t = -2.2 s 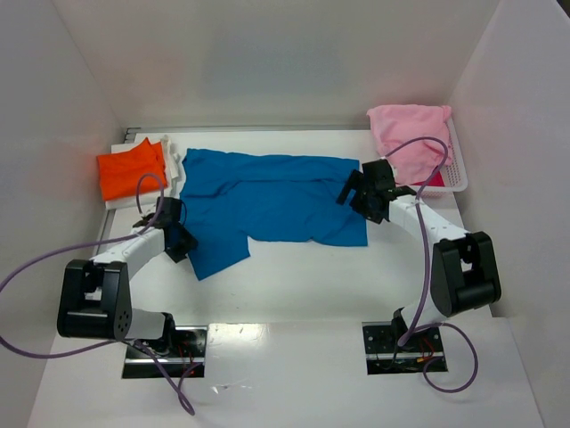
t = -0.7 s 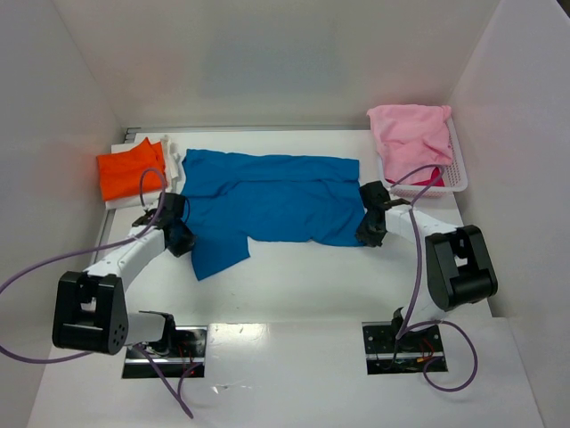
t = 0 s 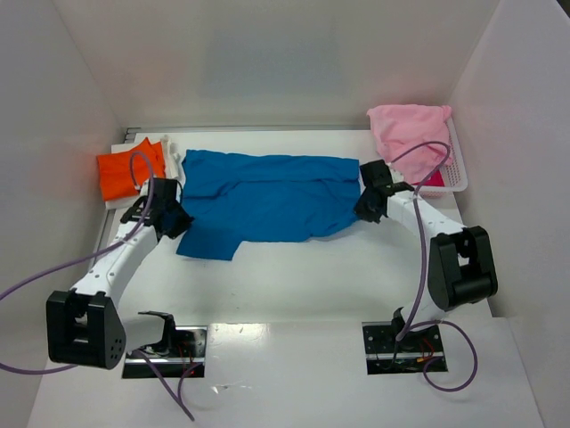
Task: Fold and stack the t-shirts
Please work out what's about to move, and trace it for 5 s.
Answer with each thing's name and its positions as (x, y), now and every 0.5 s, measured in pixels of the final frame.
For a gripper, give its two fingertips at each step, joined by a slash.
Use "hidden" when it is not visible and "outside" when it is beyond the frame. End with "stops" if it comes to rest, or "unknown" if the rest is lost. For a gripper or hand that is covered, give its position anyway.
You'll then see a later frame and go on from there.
blue t-shirt: (265, 200) (266, 188) (266, 181) stops
robot's left gripper: (188, 225)/(188, 225) (180, 192)/(180, 192) (182, 175)/(182, 175) (181, 166)/(181, 166) (187, 166)/(187, 166) (171, 161)/(190, 151) (176, 189)/(195, 178) (179, 193)/(193, 183) (179, 188)/(194, 178) (178, 188)/(192, 178) (179, 189)/(190, 183)
robot's right gripper: (361, 216)/(361, 216) (360, 195)/(360, 195) (364, 177)/(364, 177) (360, 176)/(360, 176) (356, 173)/(360, 175) (337, 149)/(356, 157) (261, 165)/(277, 169) (228, 181)/(241, 185) (226, 182)/(238, 186) (232, 194)/(244, 198) (222, 183)/(234, 187)

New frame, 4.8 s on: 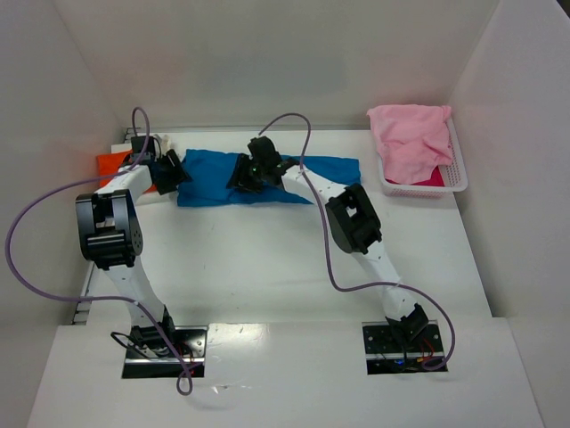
robot's left gripper: (177, 188)/(191, 179) (179, 191)/(190, 184) (184, 189)/(186, 188) (179, 189)/(187, 185) (181, 185)/(181, 184) (179, 173)/(179, 173) (179, 165)/(191, 158) (181, 166)/(197, 156) (187, 178)/(201, 169) (197, 182)/(198, 181) (194, 186)/(199, 182)
robot's right gripper: (227, 187)/(238, 191) (224, 191)/(236, 195) (227, 196)/(231, 197) (221, 191)/(230, 194) (223, 195)/(225, 195) (217, 177)/(219, 178) (226, 163)/(230, 165) (231, 155)/(240, 158) (228, 178)/(239, 181) (222, 185)/(233, 188) (222, 176)/(227, 178)

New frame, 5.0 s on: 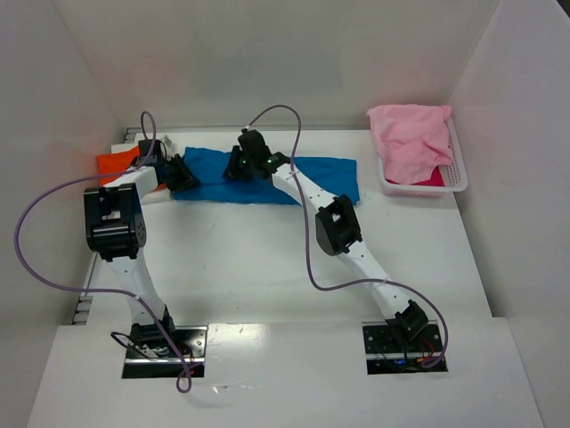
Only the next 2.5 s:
robot's left gripper: (194, 186)/(199, 182) (190, 188)/(205, 178) (192, 182)/(206, 170) (198, 180)/(205, 174) (203, 174)/(203, 174) (199, 147)/(199, 147)
robot's right gripper: (223, 178)/(227, 179) (225, 169)/(226, 169) (233, 155)/(239, 157) (232, 158)/(239, 161) stops

